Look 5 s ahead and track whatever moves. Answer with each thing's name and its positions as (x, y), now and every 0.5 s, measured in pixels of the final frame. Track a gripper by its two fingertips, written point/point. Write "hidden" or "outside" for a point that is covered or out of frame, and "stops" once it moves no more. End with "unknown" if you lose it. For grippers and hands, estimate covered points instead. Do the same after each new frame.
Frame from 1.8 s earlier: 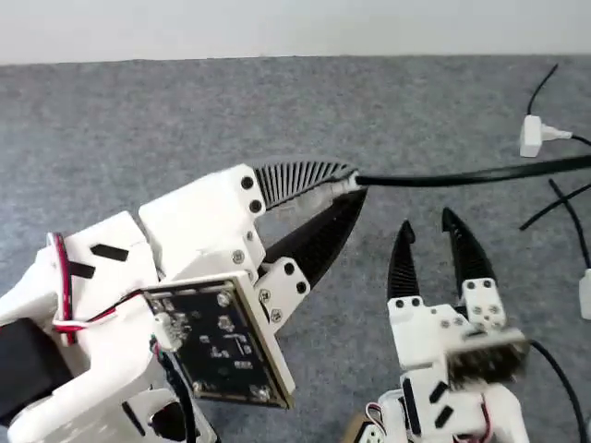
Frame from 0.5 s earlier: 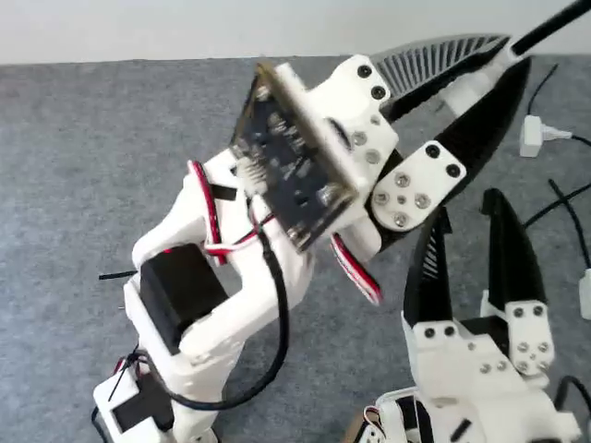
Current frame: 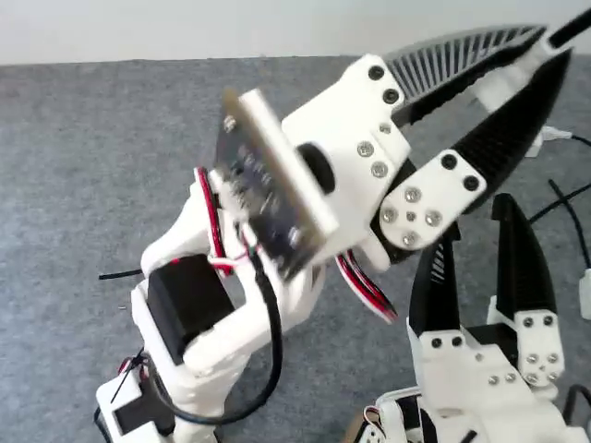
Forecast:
white plug with black cord: (557, 39) (582, 138) (574, 76) (566, 44) (560, 55) (556, 72) (553, 105) (556, 175) (571, 320) (568, 295) (568, 291)
left gripper: (546, 27)/(572, 49) (589, 85)/(589, 115) (579, 42)/(589, 67) (564, 26)/(585, 47) (549, 46)/(571, 64) (538, 68)/(561, 87) (527, 105)/(552, 128) (543, 169)/(560, 193) (589, 299)/(589, 322) (589, 268)/(589, 291) (589, 260)/(589, 283)
right gripper: (452, 216)/(502, 195) (450, 212)/(496, 197) (445, 190)/(490, 178) (444, 179)/(488, 169) (459, 195)/(507, 184) (469, 209)/(517, 200) (442, 198)/(486, 188) (416, 184)/(455, 174) (408, 158)/(446, 149) (429, 170)/(469, 164) (428, 176)/(465, 170)

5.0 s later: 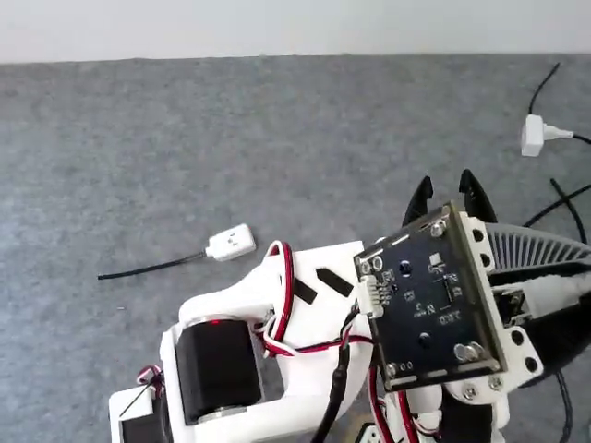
white plug with black cord: (568, 291) (568, 291) (567, 291) (566, 302) (565, 321) (564, 317) (566, 274) (567, 269) (569, 288) (570, 337) (570, 343)
left gripper: (589, 260)/(589, 283) (589, 260)/(589, 283) (589, 260)/(589, 283) (589, 272)/(589, 296) (589, 291)/(589, 316) (589, 289)/(589, 314) (589, 245)/(589, 267) (589, 238)/(589, 260) (589, 254)/(589, 278) (589, 314)/(589, 340) (589, 320)/(589, 347)
right gripper: (428, 176)/(465, 170) (418, 179)/(455, 171) (408, 182)/(445, 172) (412, 185)/(450, 176) (427, 188)/(466, 181) (443, 186)/(482, 182) (418, 188)/(455, 181) (410, 190)/(447, 182) stops

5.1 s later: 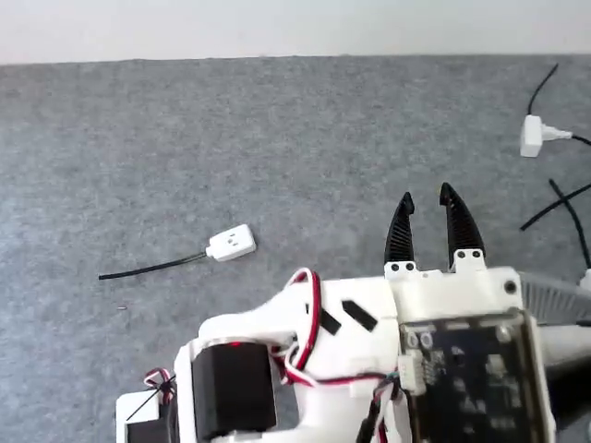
white plug with black cord: (571, 342) (565, 252) (566, 267) (568, 295) (568, 227) (569, 184) (571, 160) (573, 138) (574, 130) (571, 177) (569, 225)
left gripper: (589, 318)/(589, 345) (589, 221)/(589, 245) (589, 239)/(589, 261) (589, 272)/(589, 294) (589, 198)/(589, 220) (585, 159)/(589, 182) (576, 143)/(588, 164) (566, 129)/(585, 147) (560, 124)/(582, 140) (573, 155)/(586, 173) (586, 187)/(589, 206)
right gripper: (408, 192)/(445, 183) (415, 192)/(453, 183) (416, 192)/(455, 183) (419, 193)/(459, 184) (419, 194)/(458, 185) (414, 198)/(453, 188) (428, 231)/(470, 214) (447, 271)/(491, 247) (465, 308)/(512, 279) (480, 336)/(530, 306) (494, 364)/(548, 333)

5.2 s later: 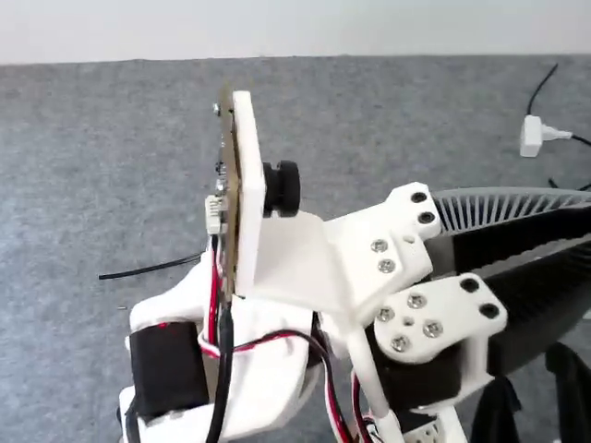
white plug with black cord: (568, 245) (567, 188) (566, 118) (558, 107) (538, 78) (331, 15) (285, 11) (291, 52) (299, 157) (303, 222) (305, 254)
left gripper: (589, 199)/(589, 220) (573, 164)/(582, 182) (545, 118)/(570, 135) (536, 111)/(561, 127) (510, 94)/(536, 109) (354, 0)/(380, 0) (299, 0)/(320, 0) (269, 65)/(285, 71) (273, 181)/(287, 188) (278, 241)/(292, 250) (279, 267)/(293, 279)
right gripper: (500, 376)/(555, 343) (497, 367)/(553, 335) (500, 360)/(555, 327) (484, 341)/(536, 308) (440, 294)/(490, 267) (424, 240)/(470, 221) (398, 185)/(438, 173) (382, 186)/(416, 179) (372, 222)/(405, 215) (381, 229)/(414, 223) (391, 227)/(423, 222)

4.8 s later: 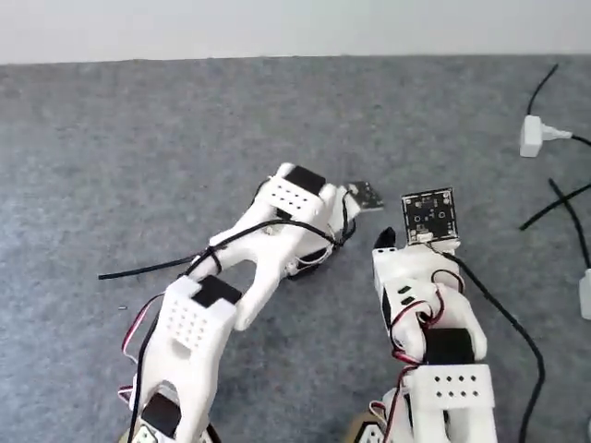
white plug with black cord: (305, 253) (305, 255) (305, 256) (304, 256) (301, 253) (301, 256) (301, 258) (302, 256) (301, 251) (302, 241) (305, 200)
left gripper: (280, 267)/(295, 278) (279, 268)/(292, 279) (276, 266)/(292, 278) (272, 262)/(294, 277) (264, 256)/(288, 272) (258, 268)/(280, 284) (259, 272)/(279, 288) (269, 265)/(286, 277) (286, 251)/(298, 260) (290, 240)/(302, 249) (295, 200)/(307, 208)

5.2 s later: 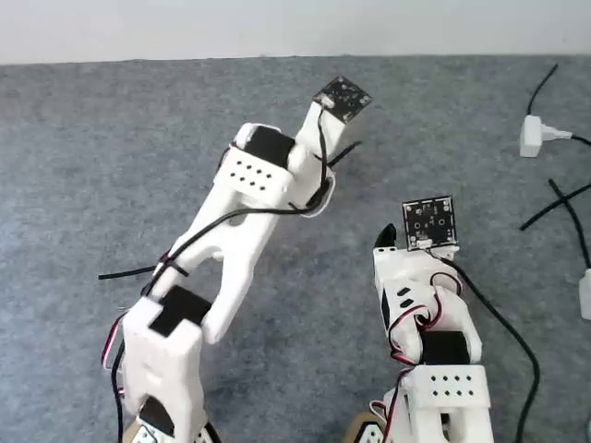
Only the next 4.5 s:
white plug with black cord: (307, 184) (337, 139) (284, 144) (264, 165) (256, 182) (242, 180) (235, 185) (235, 194) (240, 203) (200, 168)
left gripper: (297, 184)/(308, 191) (315, 147)/(326, 154) (262, 161)/(274, 166) (243, 180)/(254, 185) (236, 196)/(247, 201) (231, 198)/(243, 200) (226, 204)/(237, 206) (225, 215)/(236, 218) (228, 227)/(240, 229) (196, 186)/(209, 186)

